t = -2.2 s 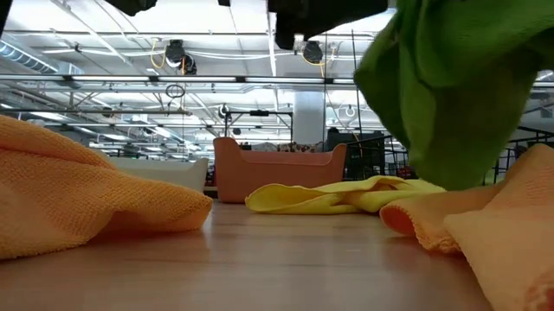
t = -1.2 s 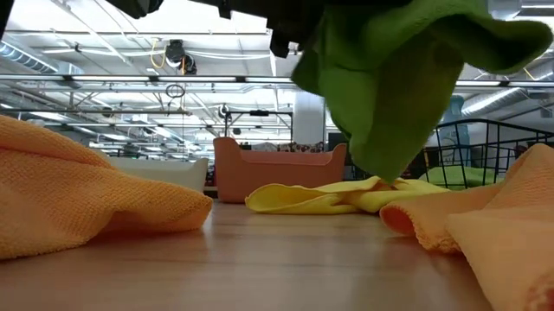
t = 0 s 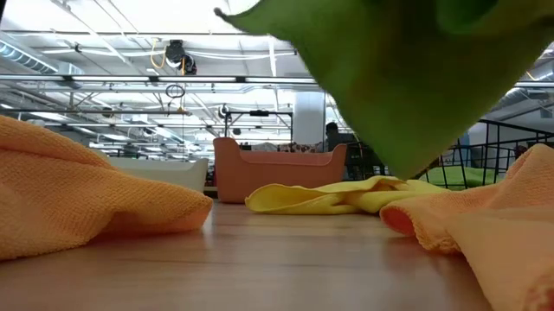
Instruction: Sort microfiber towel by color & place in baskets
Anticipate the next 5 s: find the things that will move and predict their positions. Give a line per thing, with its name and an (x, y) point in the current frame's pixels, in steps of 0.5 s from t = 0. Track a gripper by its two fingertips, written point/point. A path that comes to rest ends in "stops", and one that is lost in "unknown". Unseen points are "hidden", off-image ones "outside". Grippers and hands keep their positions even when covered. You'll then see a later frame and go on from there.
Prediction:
green microfiber towel: (411, 52) (409, 53) (404, 54) (397, 49) (406, 47) (434, 42) (462, 37) (454, 69) (437, 110) (424, 139) (420, 147)
robot's left gripper: outside outside outside outside outside (340, 44)/(350, 11) (307, 58)/(314, 37) (312, 50)/(320, 26) (314, 46)/(323, 20) (314, 40)/(321, 11) (314, 39)/(320, 8)
robot's right gripper: outside outside outside/(422, 10) (394, 15)/(380, 43) (399, 24)/(398, 26) (489, 8)/(487, 10) (468, 27)/(468, 28) (456, 72)/(456, 71) (449, 105)/(449, 105) (431, 137)/(431, 136) (434, 137)/(440, 129)

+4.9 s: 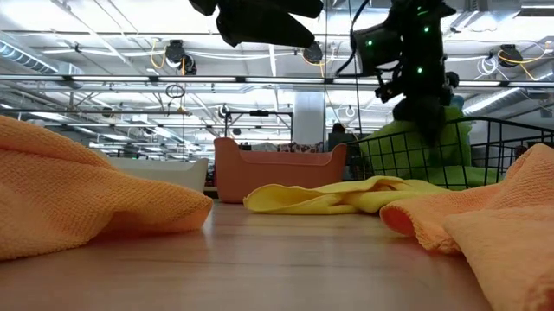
green microfiber towel: (419, 147) (420, 153) (419, 163) (419, 171) (420, 170) (421, 171) (423, 171) (423, 172) (419, 176) stops
robot's left gripper: (314, 39)/(321, 9) (314, 39)/(320, 7) (317, 34)/(324, 1) (323, 24)/outside (322, 26)/outside (322, 25)/outside (321, 27)/outside (321, 27)/outside (322, 26)/outside (322, 26)/outside (318, 50)/(326, 21)
robot's right gripper: (432, 141)/(436, 134) (457, 116)/(464, 112) (447, 100)/(449, 102) (454, 168)/(454, 168) (467, 147)/(467, 147) (434, 161)/(434, 161) (435, 177)/(435, 177) (435, 173)/(435, 173) (436, 171)/(436, 171) (444, 130)/(444, 130) (442, 53)/(442, 53)

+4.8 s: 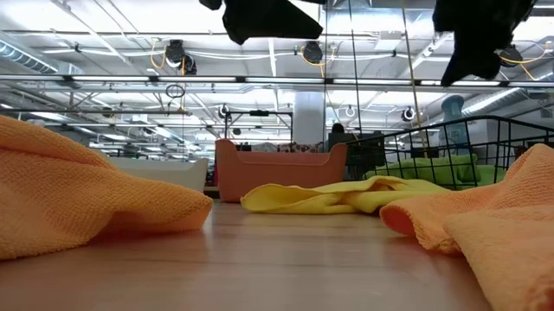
yellow microfiber towel: (345, 197) (345, 197) (345, 197) (345, 197) (345, 197) (349, 191) (356, 171) (363, 143) (370, 115) (369, 103) (367, 91)
robot's left gripper: (322, 31)/outside (297, 92)/(306, 72) (305, 111)/(326, 99) (348, 153)/(380, 153) (349, 195)/(387, 209) (355, 213)/(358, 214) (352, 139)/(354, 141) (334, 102)/(334, 104) (355, 78)/(355, 81) (384, 32)/(384, 34) (381, 13)/(384, 18)
robot's right gripper: (443, 85)/(443, 85) (443, 41)/(443, 41) (457, 90)/(457, 90) (453, 103)/(453, 103) (465, 101)/(465, 101) (464, 100)/(464, 100) (475, 106)/(473, 106) (485, 96)/(459, 98) (420, 100)/(415, 92) (403, 98)/(384, 97) (390, 95)/(388, 95)

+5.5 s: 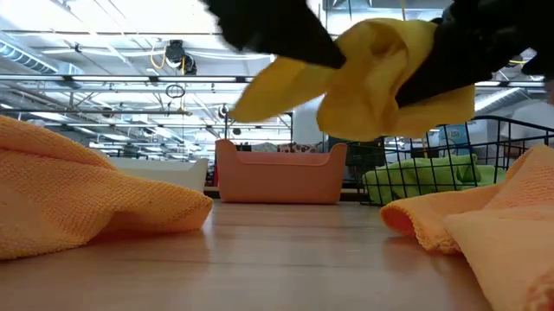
yellow microfiber towel: (365, 79) (372, 82) (377, 90) (382, 99) (355, 83) (320, 61) (279, 44) (222, 55) (226, 79) (274, 79) (278, 102)
robot's left gripper: (330, 46)/(343, 57) outside (349, 21)/(403, 3) (358, 81)/(401, 85) (377, 83)/(379, 84) (346, 49)/(347, 50) (273, 24)/(273, 24) (216, 44)/(217, 44) (225, 76)/(227, 76) (275, 72)/(276, 72) (275, 99)/(276, 98)
robot's right gripper: (390, 101)/(390, 101) (389, 104)/(389, 104) (389, 105)/(389, 105) (388, 108)/(388, 108) (395, 115)/(394, 115) (422, 123)/(408, 124) (429, 114)/(414, 120) (400, 76)/(392, 83) (357, 73)/(357, 78) (352, 77)/(353, 81) (352, 78)/(354, 82)

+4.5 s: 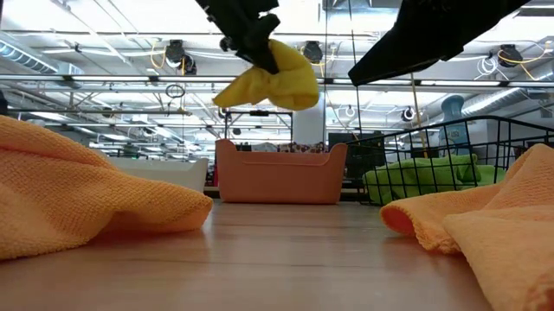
yellow microfiber towel: (274, 79) (278, 102) (281, 125) (280, 143) (279, 159) (279, 176) (279, 179) hidden (279, 180) stops
robot's left gripper: (275, 72)/(276, 72) (275, 99)/(276, 98) (279, 121)/(280, 121) (271, 138)/(272, 138) (262, 155)/(270, 156) (256, 146)/(270, 146) (263, 140)/(274, 140) (263, 169)/(266, 170) (256, 112)/(259, 111) (197, 96)/(197, 94) (150, 132)/(156, 126)

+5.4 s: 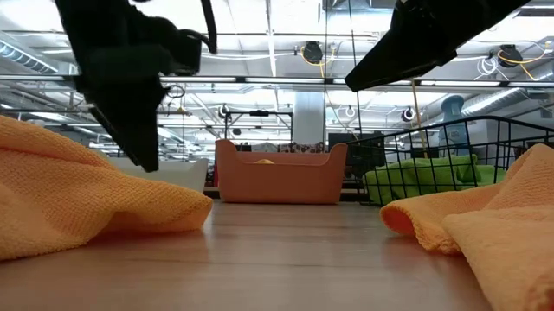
yellow microfiber towel with tag: hidden hidden hidden (194, 128) (240, 106) (267, 95) (262, 75) (280, 59) (333, 61) stops
robot's left gripper: (142, 164)/(153, 171) (144, 206)/(157, 222) (169, 209)/(170, 210) (236, 80)/(236, 80) outside outside outside outside outside (313, 7)/outside (309, 27)/(309, 26)
robot's right gripper: (348, 82)/(352, 87) (348, 82)/(352, 87) (349, 82)/(352, 88) (344, 56)/(346, 68) outside/(337, 22) (303, 50)/(303, 79) (306, 45)/(307, 47) (301, 34)/(302, 35) outside outside outside/(351, 10)

